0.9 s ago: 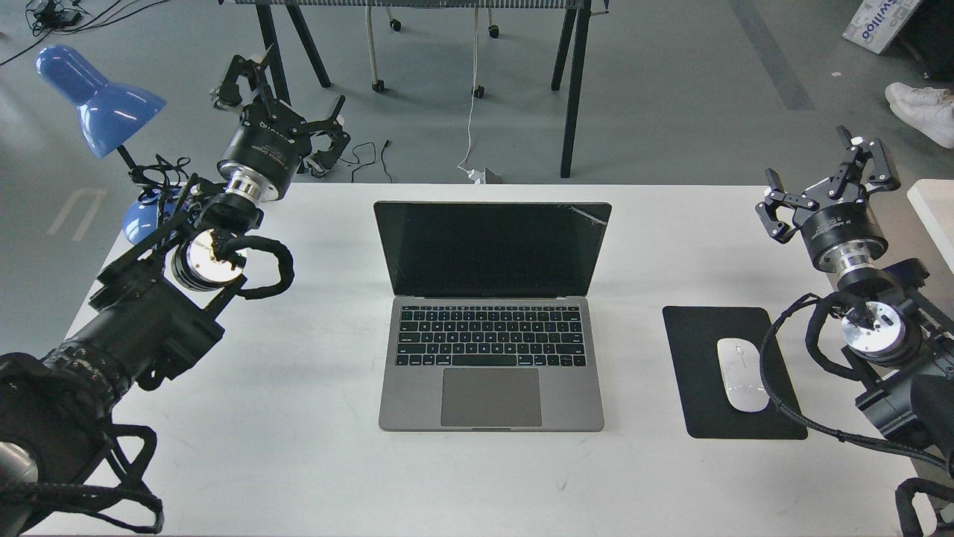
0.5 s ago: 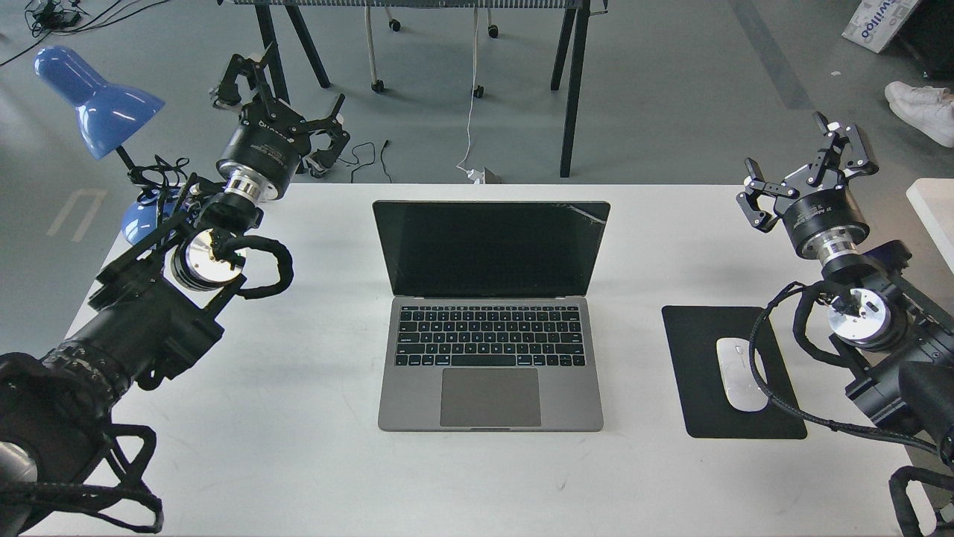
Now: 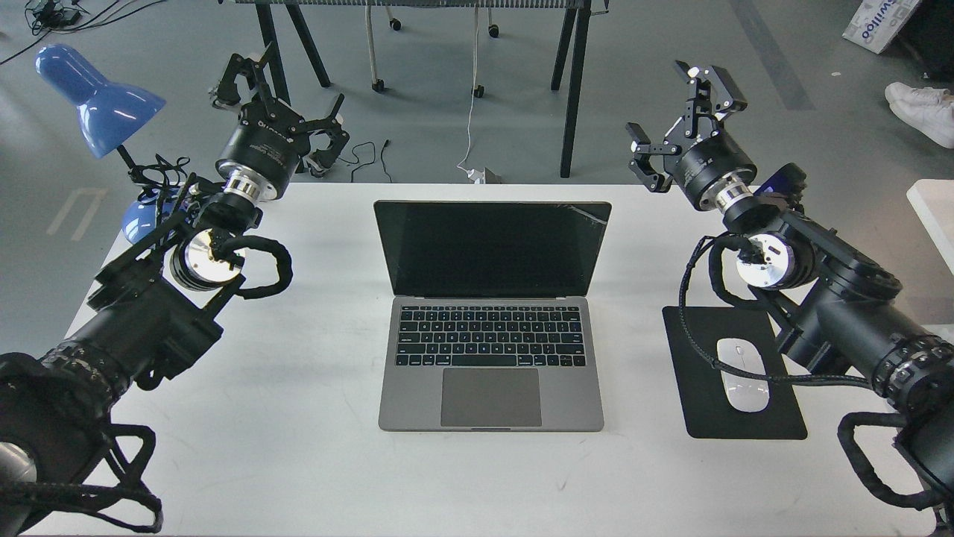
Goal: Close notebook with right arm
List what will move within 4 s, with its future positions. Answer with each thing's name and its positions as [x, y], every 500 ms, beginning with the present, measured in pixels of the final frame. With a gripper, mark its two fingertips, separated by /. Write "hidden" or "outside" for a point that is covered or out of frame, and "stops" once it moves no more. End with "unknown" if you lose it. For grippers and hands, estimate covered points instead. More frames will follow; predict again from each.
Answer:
grey laptop: [490, 316] [490, 319] [490, 339] [490, 358] stops
robot's right gripper: [674, 65]/[631, 122] [602, 89]/[569, 147] [588, 141]/[564, 198] [568, 195]/[557, 250] [537, 260]/[545, 307] [526, 289]/[541, 332] [524, 314]/[545, 352] [565, 208]/[568, 256] [755, 14]/[694, 75]

